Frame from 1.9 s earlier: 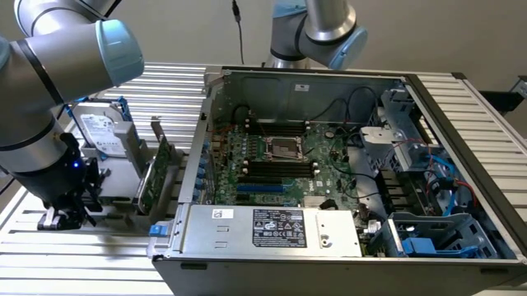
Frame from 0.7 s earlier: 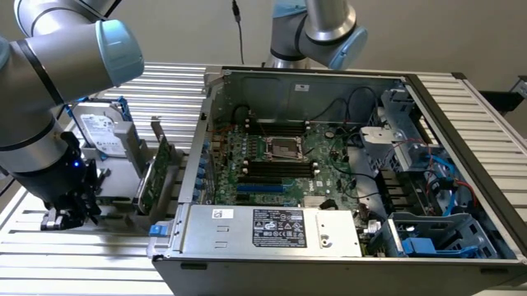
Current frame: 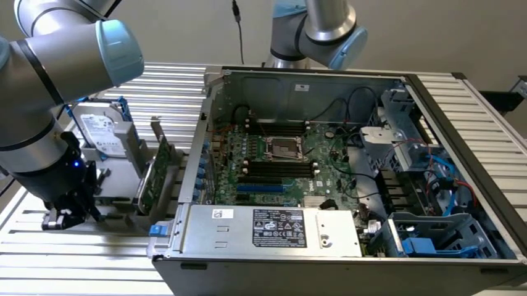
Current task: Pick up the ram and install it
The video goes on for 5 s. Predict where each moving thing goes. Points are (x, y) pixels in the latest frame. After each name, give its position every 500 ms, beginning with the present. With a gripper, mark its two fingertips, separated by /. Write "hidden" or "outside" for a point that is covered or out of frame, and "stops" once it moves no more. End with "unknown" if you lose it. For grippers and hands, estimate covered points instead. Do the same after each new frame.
green RAM stick: (88, 218) (88, 218) (86, 216) (82, 211) (78, 206) (73, 201) (70, 195) (73, 186) (75, 176) (77, 167) (79, 157)
gripper: (93, 217)/(91, 221) (92, 218)/(92, 220) (92, 218)/(91, 220) (89, 214)/(88, 216) (84, 208)/(84, 210) (80, 202)/(79, 204) (79, 196)/(78, 198) (81, 188)/(81, 190) (83, 178)/(83, 180) (86, 167)/(85, 169) (88, 156)/(87, 158)

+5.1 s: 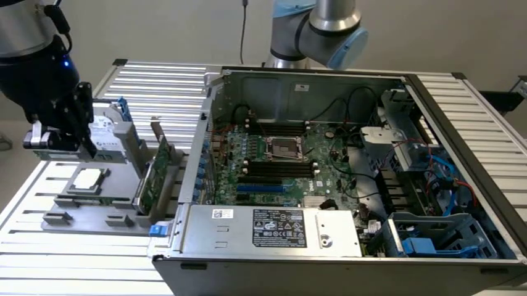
green RAM stick: (80, 155) (82, 145) (87, 138) (97, 133) (107, 129) (119, 125) (132, 123) (147, 120) (162, 118) (178, 116) (193, 115)
gripper: (89, 154)/(88, 156) (92, 144)/(91, 145) (98, 137)/(97, 138) (108, 132)/(107, 133) (119, 127)/(118, 129) (131, 124)/(130, 125) (144, 121)/(143, 122) (158, 118)/(158, 120) (174, 116)/(174, 118) (190, 115)/(189, 116) (205, 113)/(205, 115)

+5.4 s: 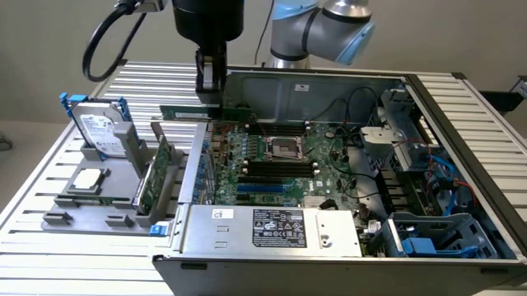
green RAM stick: (206, 113) (220, 112) (235, 110) (249, 109) (259, 104) (268, 99) (275, 95) (282, 92) (288, 90) stops
gripper: (217, 112)/(217, 114) (233, 112)/(233, 113) (248, 111)/(248, 113) (261, 108)/(261, 110) (269, 103)/(269, 104) (276, 98)/(276, 99) (283, 93)/(284, 94) (292, 90)/(293, 91) stops

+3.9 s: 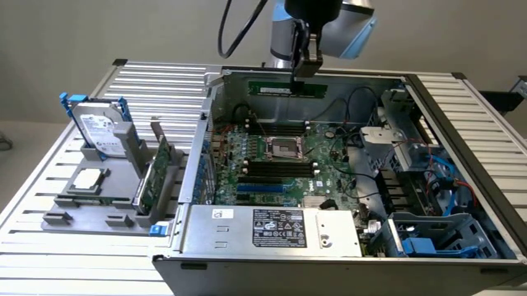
green RAM stick: (288, 90) (288, 90) (288, 90) (288, 90) (288, 94) (287, 99) (286, 104) (286, 108) (286, 113) (287, 117) (287, 121)
gripper: (295, 88)/(295, 89) (295, 87)/(295, 89) (295, 87)/(295, 89) (295, 87)/(295, 89) (294, 91)/(295, 92) (294, 97)/(294, 98) (293, 102)/(293, 103) (293, 106)/(293, 108) (293, 111)/(293, 112) (293, 115)/(294, 116) (294, 118)/(294, 119)

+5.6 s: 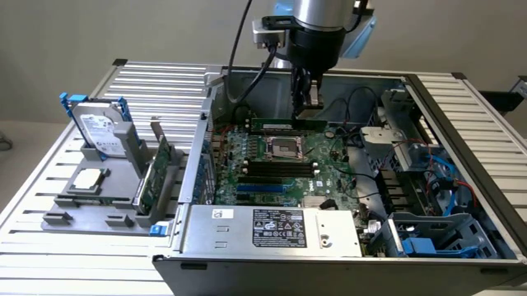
green RAM stick: (288, 126) (289, 129) (290, 133) (290, 137) (287, 143) (286, 148) (284, 152) (283, 155) (282, 158) (282, 161) (282, 164)
gripper: (296, 123)/(297, 124) (298, 127)/(298, 128) (297, 131)/(297, 132) (297, 136)/(297, 137) (295, 141)/(296, 143) (292, 146)/(292, 147) (290, 149)/(290, 151) (289, 152)/(289, 154) (289, 156)/(289, 157) (288, 159)/(288, 160) (289, 162)/(289, 163)

